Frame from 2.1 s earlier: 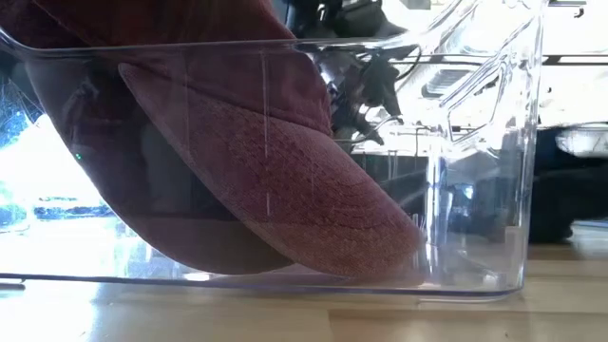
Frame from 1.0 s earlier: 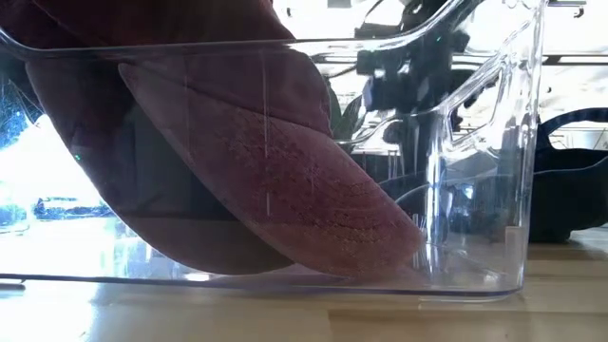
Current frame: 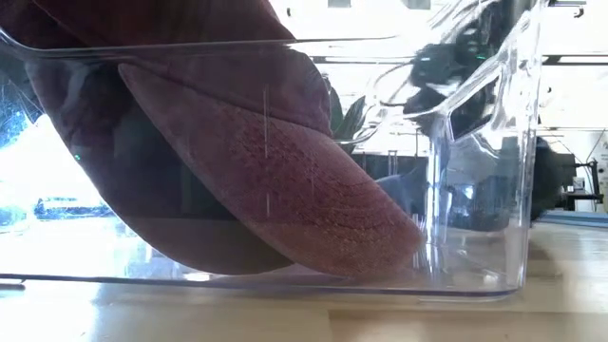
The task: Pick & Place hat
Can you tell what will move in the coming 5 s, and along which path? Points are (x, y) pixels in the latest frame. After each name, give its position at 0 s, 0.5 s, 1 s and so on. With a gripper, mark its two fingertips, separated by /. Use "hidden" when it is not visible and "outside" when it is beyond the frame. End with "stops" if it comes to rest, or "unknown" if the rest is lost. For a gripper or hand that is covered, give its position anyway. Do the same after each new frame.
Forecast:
dark blue baseball cap: (470, 186) (460, 181) (458, 181) (458, 181) (499, 172) (530, 166) (532, 170) (534, 193) (519, 198) (501, 200) (480, 200)
robot's left gripper: (235, 50)/(239, 49) (245, 49)/(249, 48) (245, 47)/(248, 44) (258, 40)/(261, 36) (283, 41)/(286, 37) (411, 57)/(410, 54) (430, 145)/(444, 139) (372, 153)/(392, 142) (325, 132)/(341, 124) (270, 120)/(276, 121) (257, 105)/(259, 105)
robot's right gripper: (436, 180)/(437, 180) (452, 192)/(457, 197) (454, 149)/(466, 161) (470, 91)/(449, 110) (528, 141)/(524, 144) (586, 103)/(583, 104) (564, 134)/(563, 134) (553, 188)/(555, 188) (513, 148)/(525, 150) (577, 186)/(579, 187) (437, 194)/(439, 196)

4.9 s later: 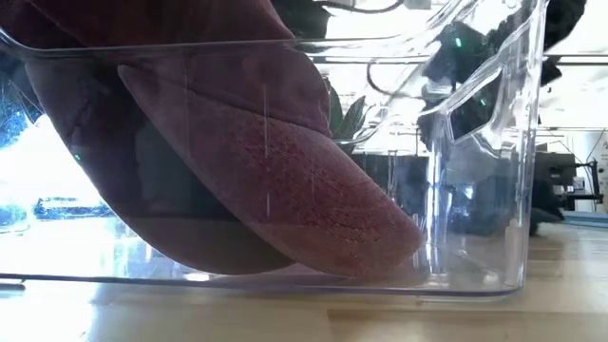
dark blue baseball cap: (486, 200) (462, 199) (462, 199) (462, 199) (469, 197) (486, 190) (481, 168) (476, 147) (489, 101) (503, 63) (515, 46)
robot's left gripper: (261, 111)/(263, 112) (317, 88)/(335, 76) (376, 163)/(406, 153) (343, 172)/(373, 171) (346, 106)/(373, 100) (328, 112)/(350, 102) (364, 99)/(387, 88) (403, 52)/(416, 39) outside outside outside
robot's right gripper: (449, 215)/(451, 217) (466, 142)/(470, 151) (495, 192)/(498, 197) (534, 204)/(534, 204) (512, 152)/(493, 160) (520, 240)/(496, 231) (507, 131)/(506, 132) (538, 81)/(537, 82) (500, 3)/(499, 5) outside outside

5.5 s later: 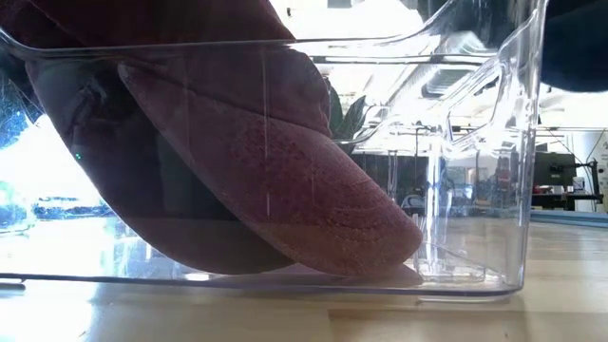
dark blue baseball cap: (527, 27) (564, 11) (562, 16) (543, 26) (516, 26) (510, 19) (505, 17) (500, 19) (490, 26) (439, 25) (359, 6)

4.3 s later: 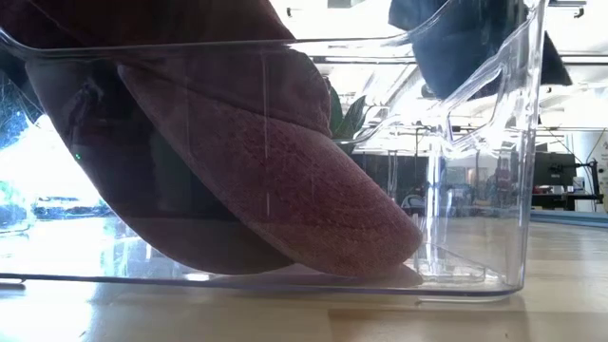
dark blue baseball cap: (479, 34) (393, 14) hidden hidden hidden hidden hidden hidden (16, 91) (25, 128) (23, 121)

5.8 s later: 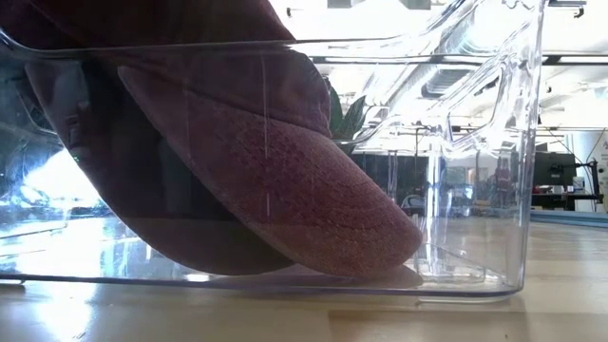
dark blue baseball cap: (21, 109) (21, 109) (29, 123) (30, 123) (33, 118) (36, 87) (38, 68) stops
robot's right gripper: outside outside outside outside outside outside outside outside outside outside (475, 25)/(474, 25)

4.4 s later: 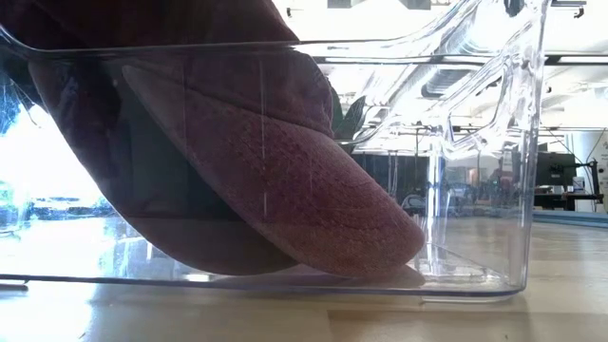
robot's left gripper: outside outside outside outside (164, 10)/(164, 10) (158, 36)/(158, 36) (162, 73)/(162, 73) (161, 101)/(161, 101) stops
robot's right gripper: outside (477, 9)/(477, 10) (475, 67)/(475, 68) (480, 105)/(480, 105) (481, 106)/(480, 106) (480, 106)/(480, 106) (480, 106)/(480, 107) (481, 106)/(480, 107) (482, 97)/(481, 99) (484, 79)/(483, 79) (483, 79)/(482, 80)

